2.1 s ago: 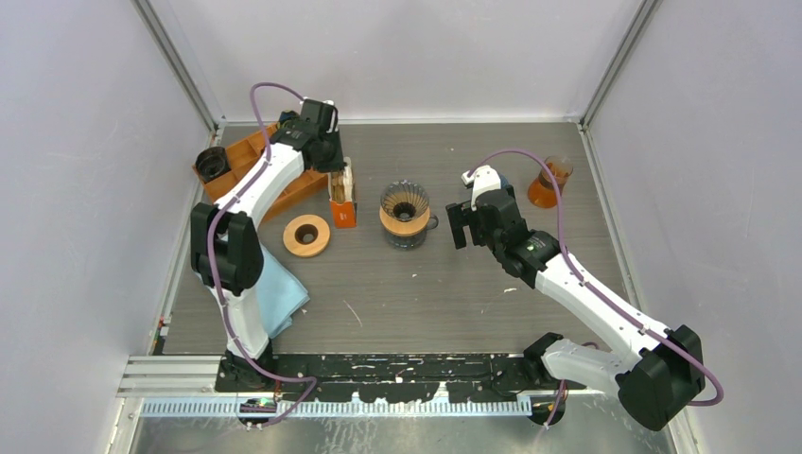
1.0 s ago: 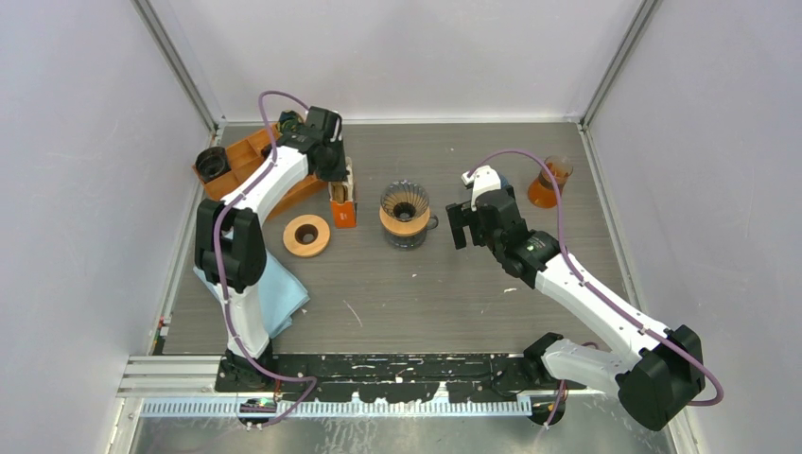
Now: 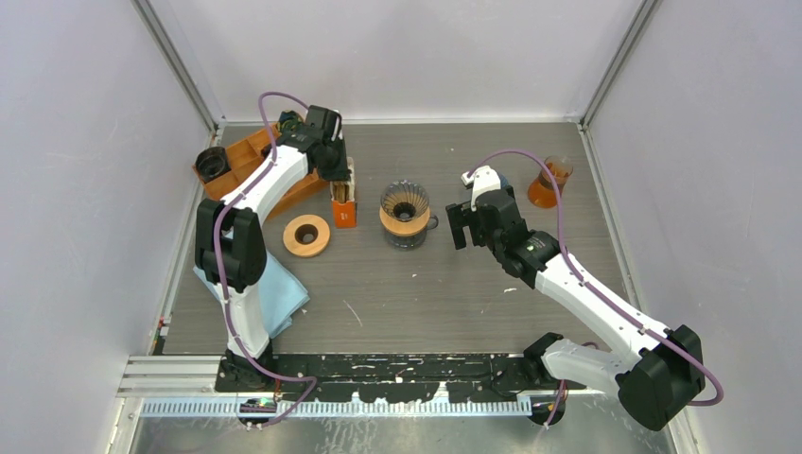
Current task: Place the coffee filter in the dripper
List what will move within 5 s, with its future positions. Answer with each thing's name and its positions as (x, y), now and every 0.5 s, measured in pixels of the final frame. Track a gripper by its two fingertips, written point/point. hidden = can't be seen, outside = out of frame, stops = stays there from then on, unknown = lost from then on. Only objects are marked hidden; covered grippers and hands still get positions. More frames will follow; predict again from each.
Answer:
robot's left gripper: (346, 178)/(349, 178) (348, 178)/(348, 178) (343, 169)/(344, 169) (334, 162)/(342, 161) (329, 153)/(339, 150) (332, 158)/(341, 155) (332, 163)/(337, 161) (335, 163)/(341, 161) stops

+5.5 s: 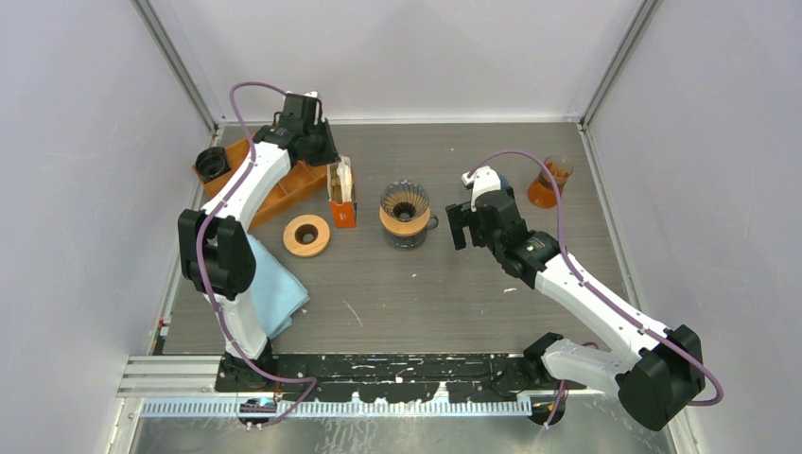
white paper coffee filter: (341, 186) (341, 186) (340, 184) (336, 178) (331, 173) (335, 180) (349, 188) (354, 187) (358, 185) (360, 184) (365, 185)
robot's left gripper: (334, 159)/(338, 158) (336, 164)/(340, 162) (339, 165)/(340, 165) (329, 155)/(330, 155) (320, 149)/(321, 148) (328, 165)/(328, 164) (340, 171)/(341, 171) (350, 175)/(351, 175) (355, 174)/(356, 174) stops
robot's right gripper: (458, 228)/(494, 216) (458, 228)/(494, 216) (458, 228)/(494, 216) (458, 227)/(494, 215) (445, 225)/(480, 211) (396, 222)/(429, 200) (373, 209)/(404, 182) (359, 218)/(388, 188) (363, 210)/(394, 183) (362, 212)/(392, 185) (365, 201)/(398, 178)

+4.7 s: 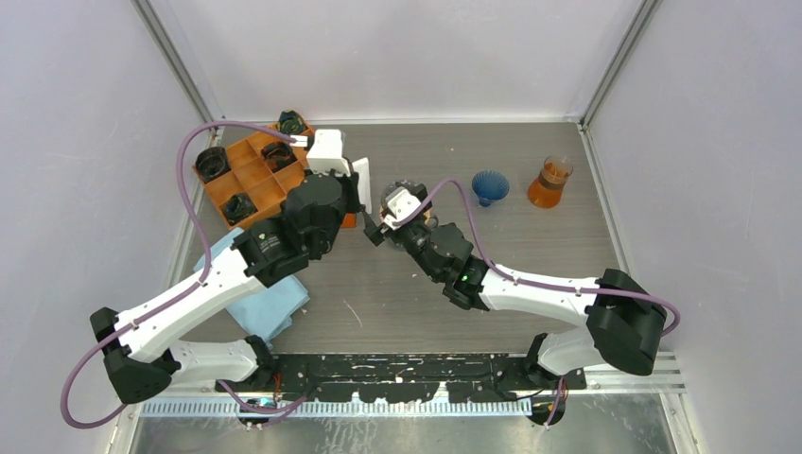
white paper coffee filter: (361, 184) (366, 185) (370, 183) (376, 184) (382, 187) (387, 175) (393, 179) (392, 179) (392, 183) (393, 191) (396, 193)
robot's left gripper: (355, 172)/(356, 173) (357, 172)/(358, 172) (359, 171)/(360, 171) (365, 175)/(366, 175) (355, 174)/(375, 175) (332, 181)/(369, 183) (349, 191)/(385, 190) (362, 193)/(397, 191) (356, 195)/(390, 192) (350, 195)/(377, 191) (356, 197)/(375, 194)
robot's right gripper: (363, 208)/(395, 182) (367, 198)/(398, 176) (368, 195)/(392, 178) (378, 183)/(384, 179) (390, 180)/(390, 180) (402, 176)/(402, 176) (413, 184)/(413, 184) (410, 187)/(410, 187) (404, 188)/(404, 188) (412, 181)/(412, 181) (418, 178)/(418, 178)

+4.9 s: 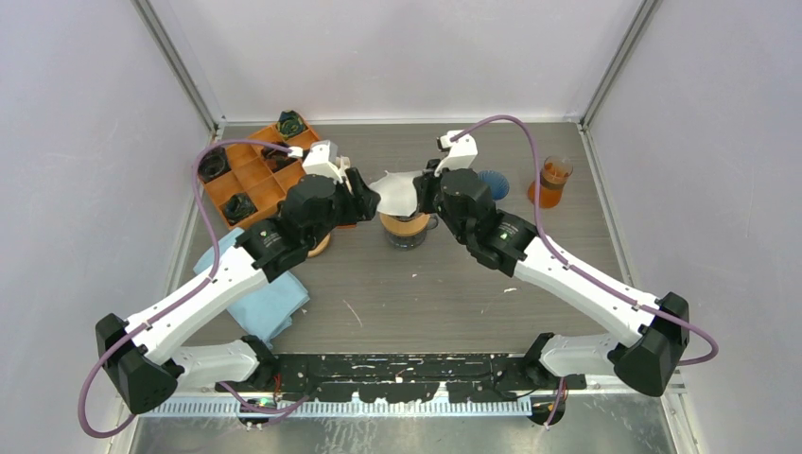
robot's left gripper: (355, 197)/(376, 194) (359, 197)/(373, 195) (367, 193)/(377, 192) (375, 198)/(383, 197) (376, 200)/(384, 199) (376, 198)/(385, 197) (375, 196)/(388, 194) (376, 200)/(392, 199) stops
robot's right gripper: (417, 179)/(417, 179) (419, 177)/(419, 177) (421, 180)/(421, 180) (420, 189)/(420, 189) (413, 195)/(419, 195) (410, 190)/(421, 189) (419, 189)/(421, 189) (419, 190)/(420, 190) (416, 196)/(421, 195) (416, 186)/(429, 183) (415, 196)/(431, 191)

